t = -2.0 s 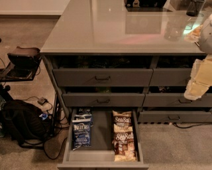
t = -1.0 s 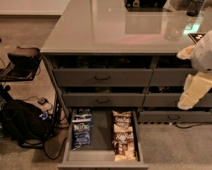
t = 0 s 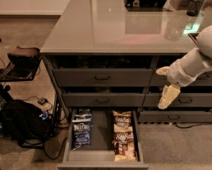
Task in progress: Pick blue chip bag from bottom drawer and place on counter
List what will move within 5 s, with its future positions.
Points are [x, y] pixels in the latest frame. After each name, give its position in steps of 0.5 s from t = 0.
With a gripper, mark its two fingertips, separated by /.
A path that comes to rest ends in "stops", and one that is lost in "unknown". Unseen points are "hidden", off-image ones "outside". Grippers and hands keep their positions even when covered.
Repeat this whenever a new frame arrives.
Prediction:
robot gripper: [161, 107]/[156, 72] [154, 112]/[147, 80] [146, 118]/[139, 86] [133, 125]/[128, 95] [119, 132]/[116, 103] [107, 138]/[105, 111] [98, 143]/[96, 119] [92, 143]/[91, 120] [90, 143]/[89, 121] [87, 144]/[89, 120] [84, 142]/[90, 117]

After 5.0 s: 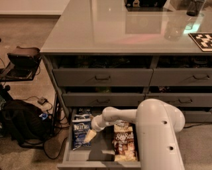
blue Kettle chip bag: [82, 133] [82, 133] [82, 133] [82, 133] [82, 136] [82, 139] [82, 141] stops
robot gripper: [84, 142]/[90, 117] [83, 140]/[91, 117] [82, 137]/[89, 117] [81, 138]/[87, 118] [79, 137]/[85, 120] [79, 136]/[83, 123] [80, 133]/[82, 128] [81, 134]/[83, 129] [82, 133]/[83, 129] [82, 134]/[84, 127] [80, 139]/[87, 120]

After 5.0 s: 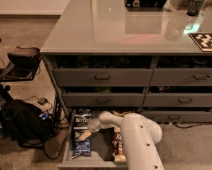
blue Kettle chip bag: [82, 142] [82, 142] [82, 142] [82, 142] [82, 142] [81, 145] [81, 147] [84, 142] [86, 136] [91, 132] [100, 131]
robot gripper: [80, 139]/[87, 120] [78, 141]/[86, 120] [78, 142]/[86, 120] [77, 143]/[86, 121] [77, 143]/[85, 122] [78, 142]/[83, 129] [79, 140]/[81, 136] [84, 134]/[86, 130] [89, 128]/[90, 125] [96, 124]/[96, 121] [104, 124]/[104, 121]

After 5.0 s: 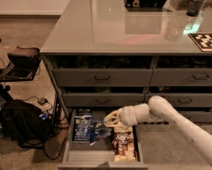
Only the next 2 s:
blue Kettle chip bag: [100, 131] [114, 132] [130, 124] [144, 111] [152, 101]
robot gripper: [104, 124]/[104, 121] [121, 126]/[121, 121] [140, 118]/[140, 113] [157, 106]/[158, 100] [165, 95]/[167, 89]

